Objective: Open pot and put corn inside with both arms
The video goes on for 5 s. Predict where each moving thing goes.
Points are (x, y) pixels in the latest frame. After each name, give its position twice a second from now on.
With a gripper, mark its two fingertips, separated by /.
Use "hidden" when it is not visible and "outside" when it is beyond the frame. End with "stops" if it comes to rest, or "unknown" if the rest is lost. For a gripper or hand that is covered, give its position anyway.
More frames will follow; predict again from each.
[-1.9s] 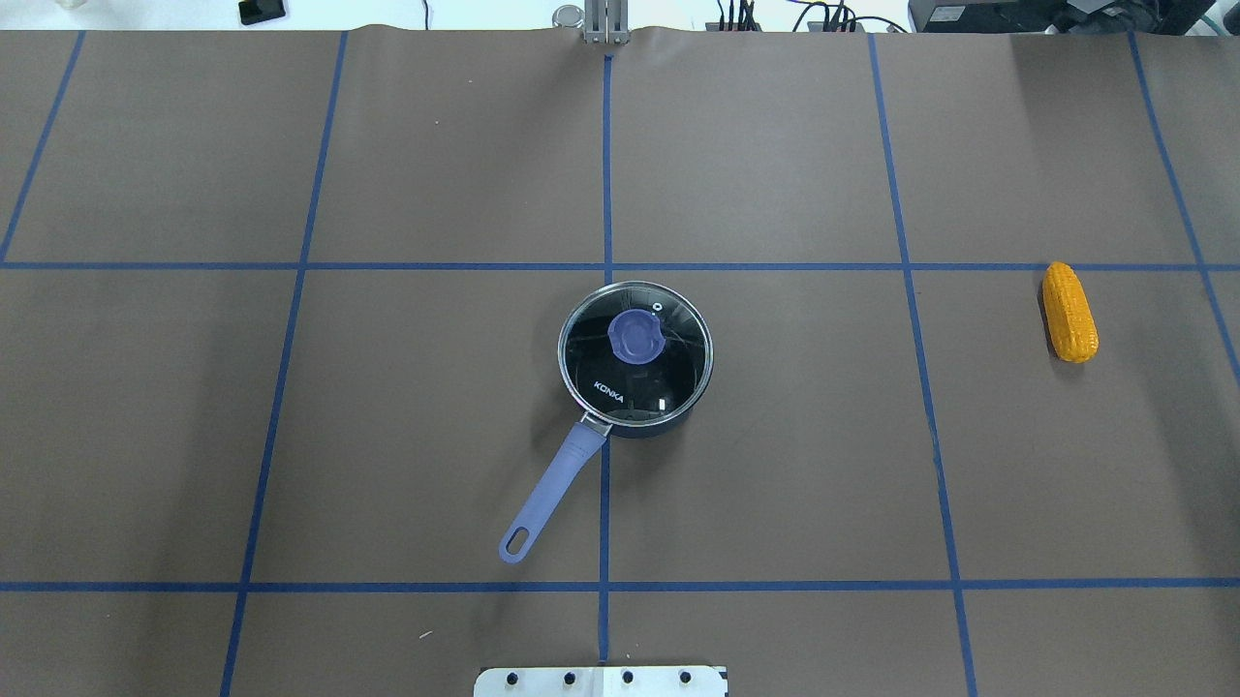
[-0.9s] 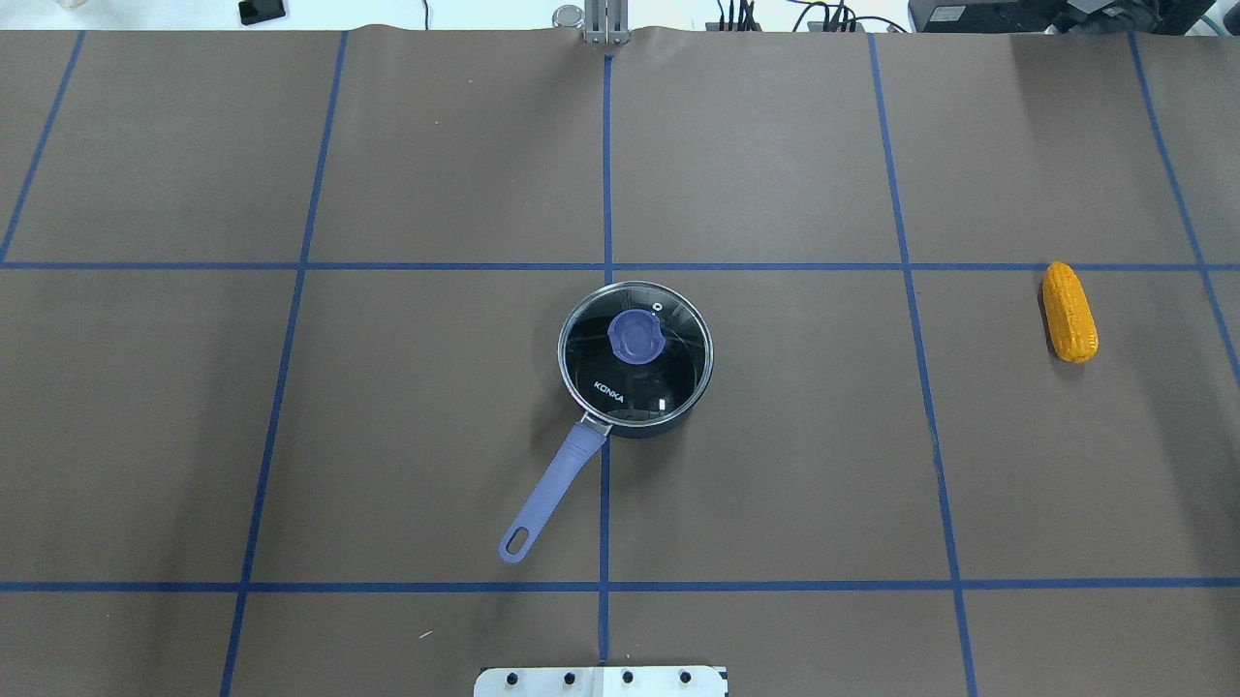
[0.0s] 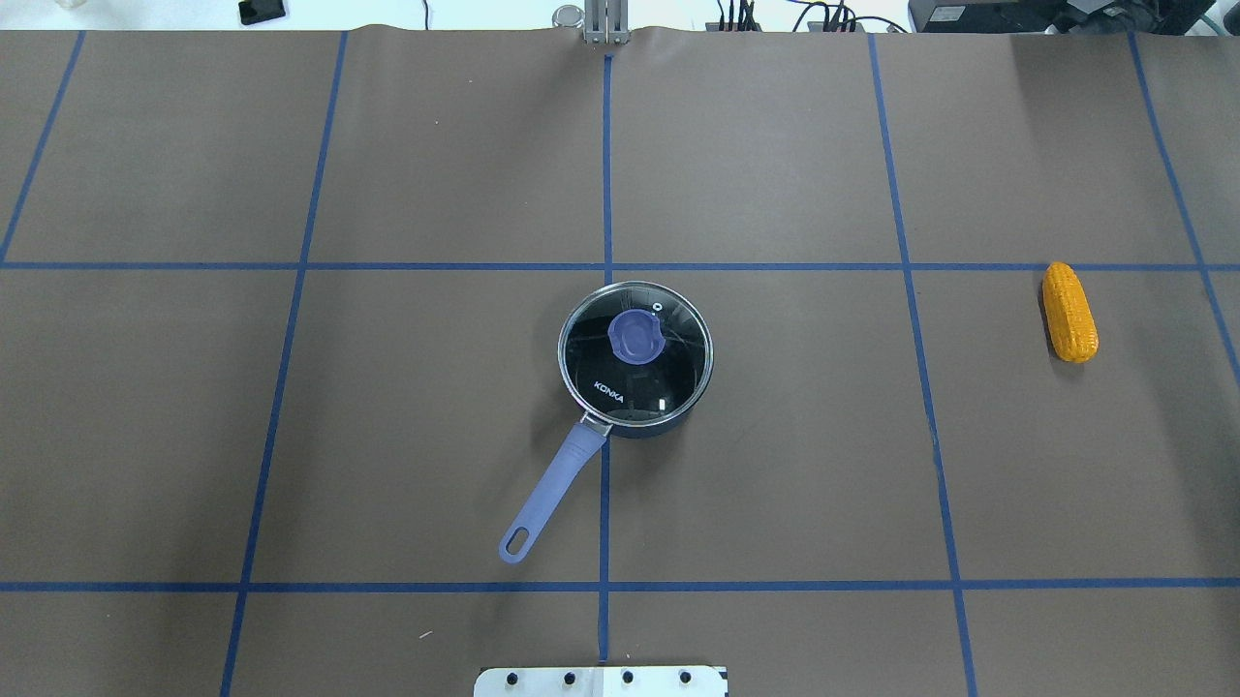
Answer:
robot's left gripper: outside outside outside outside/(57, 161) (239, 155)/(309, 172) (463, 224)/(543, 231) (596, 274)/(678, 262) (591, 301)/(670, 287) (607, 337)/(686, 323) (615, 342)/(690, 330) (603, 342)/(679, 331)
robot's right gripper: outside outside (1221, 184)/outside (1068, 173)/(1134, 152) (969, 181)/(1037, 165) (959, 186)/(1027, 171) (955, 191)/(1023, 175) stops

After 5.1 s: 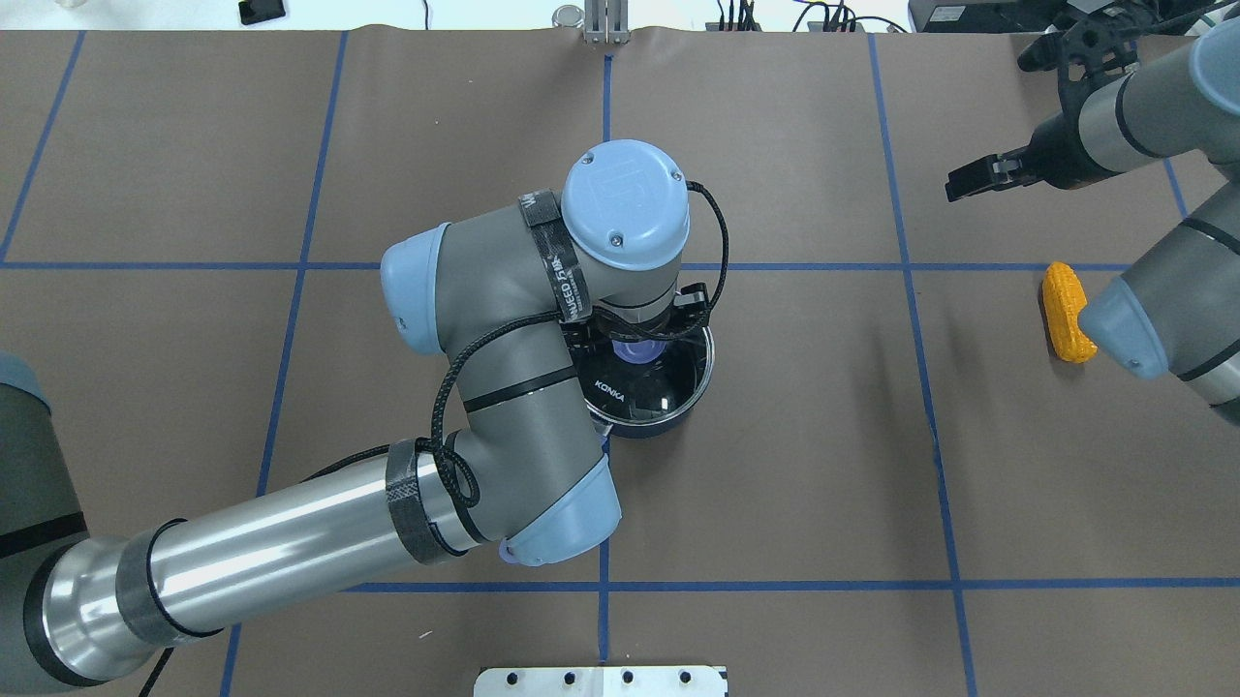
glass lid with blue knob: (635, 354) (635, 354) (635, 354) (637, 353) (630, 349) (562, 350) (401, 350) (270, 364) (223, 374) (211, 381) (200, 387)
robot's left gripper: (598, 344)/(674, 333) (599, 345)/(675, 334) (602, 358)/(676, 348) (617, 356)/(668, 351) (619, 352)/(672, 348) (529, 350)/(585, 356) (366, 343)/(417, 362) (230, 360)/(272, 386) (164, 366)/(201, 395) (160, 373)/(194, 402) (149, 363)/(201, 406)

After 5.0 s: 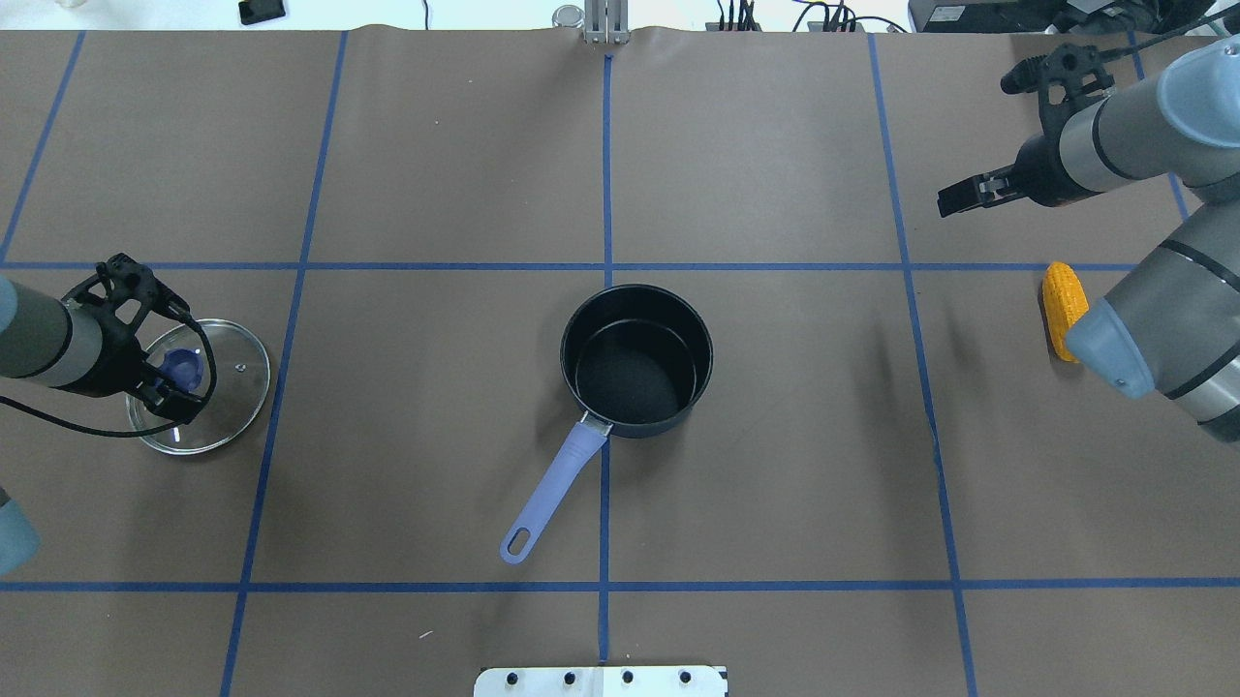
yellow corn cob: (1069, 312) (1069, 312) (1069, 312) (1069, 312) (1069, 312) (1069, 312) (1061, 312) (1027, 273) (877, 223) (726, 282) (634, 347)
robot's left gripper: (149, 363)/(201, 406) (85, 307)/(141, 346) outside outside outside outside outside outside outside stops
robot's right gripper: (945, 209)/(1013, 192) (968, 204)/(1034, 184) (1076, 200)/(1142, 185) (1150, 243)/(1218, 230) (1081, 269)/(1149, 261) (1043, 302)/(1109, 291) (1041, 313)/(1079, 305) (1011, 271)/(1035, 266) (863, 214)/(888, 209) (711, 267)/(740, 266) (625, 330)/(654, 333)

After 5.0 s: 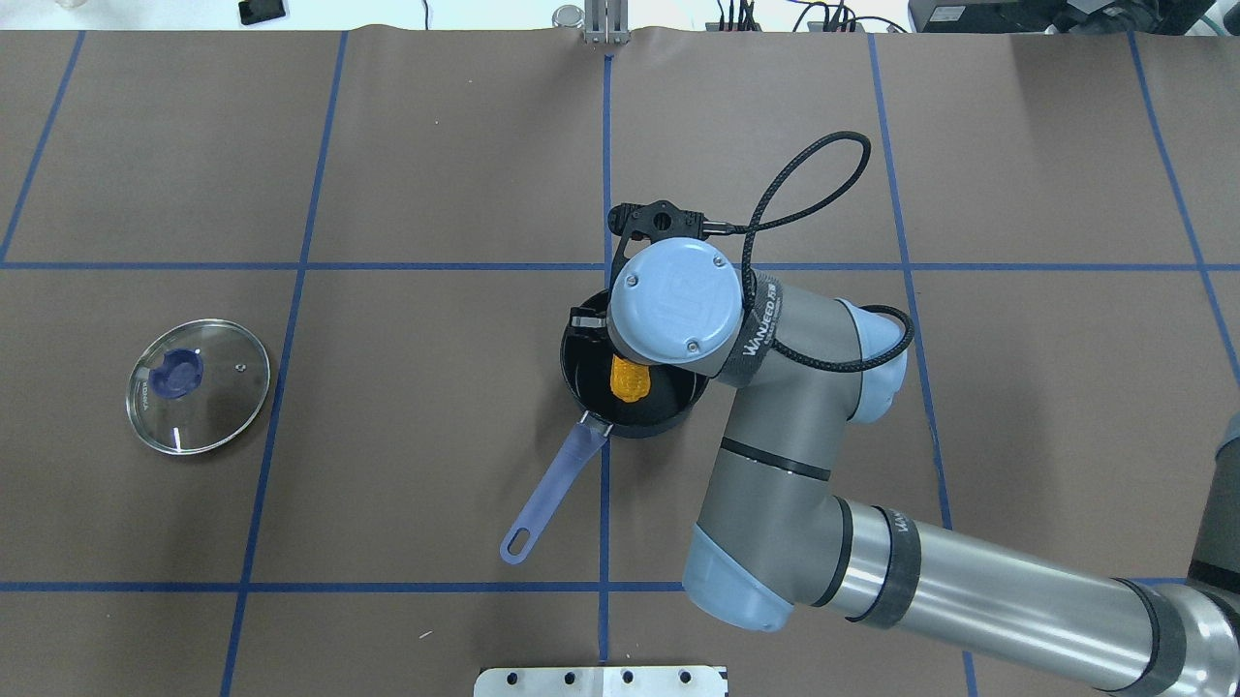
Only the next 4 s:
yellow corn cob: (632, 348) (633, 368) stops
robot's right gripper: (624, 331)/(654, 334) (612, 327)/(668, 333) (658, 272)/(735, 275) (862, 177)/(937, 160) (1136, 165)/(1208, 142) outside outside stops

